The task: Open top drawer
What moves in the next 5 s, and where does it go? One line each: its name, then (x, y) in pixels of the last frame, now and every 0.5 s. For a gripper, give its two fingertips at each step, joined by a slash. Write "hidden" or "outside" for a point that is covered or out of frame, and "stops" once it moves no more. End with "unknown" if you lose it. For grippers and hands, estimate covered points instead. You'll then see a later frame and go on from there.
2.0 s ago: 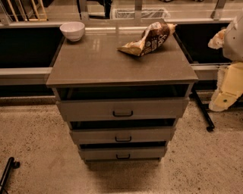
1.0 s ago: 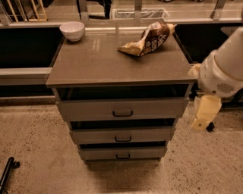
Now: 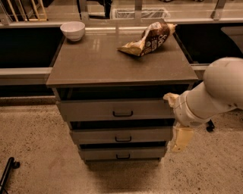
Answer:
grey top drawer with black handle: (123, 104) (123, 104) (123, 104) (123, 104) (123, 104) (123, 104) (123, 105) (123, 106) (123, 110) stops
robot gripper with yellow fingers: (164, 97)/(173, 151) (156, 97)/(166, 146) (153, 94)/(161, 138) (154, 90)/(160, 130) (153, 92)/(156, 125) (152, 95)/(154, 122) (153, 95)/(154, 122) (153, 95)/(156, 125) (153, 92)/(159, 132) (153, 97)/(159, 131) (153, 103)/(159, 130)

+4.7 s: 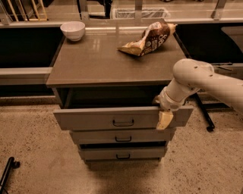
grey top drawer with black handle: (123, 110) (123, 110) (123, 112) (123, 116) (124, 120) stops
robot gripper with yellow fingers: (153, 102)/(158, 129) (154, 104)/(160, 131) (155, 108)/(161, 130) (157, 113)/(162, 128) (159, 119)/(164, 127) (155, 109)/(167, 136) (154, 103)/(170, 136) (153, 100)/(170, 132) (157, 103)/(170, 128) (159, 108)/(168, 125) (159, 108)/(167, 123)

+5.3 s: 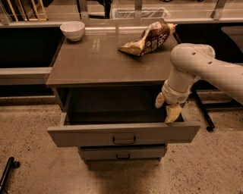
grey top drawer with black handle: (124, 119) (124, 120) (124, 120) (124, 120) (124, 121) (124, 123) (125, 131) stops
robot gripper with yellow fingers: (157, 107)/(166, 122) (158, 113)/(161, 118) (160, 117)/(161, 119) (161, 118)/(163, 122) (159, 114)/(164, 124) (158, 109)/(167, 128) (157, 101)/(173, 138) (156, 111)/(167, 133) (156, 123)/(158, 127) (155, 130)/(158, 133) (155, 137)/(157, 139)

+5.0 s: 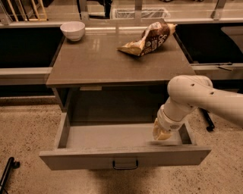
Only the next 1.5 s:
grey top drawer with black handle: (125, 131) (125, 131) (125, 135) (126, 139)
robot gripper with yellow fingers: (155, 137)/(157, 139) (153, 131)/(158, 142) (152, 120)/(162, 151) (151, 114)/(165, 156)

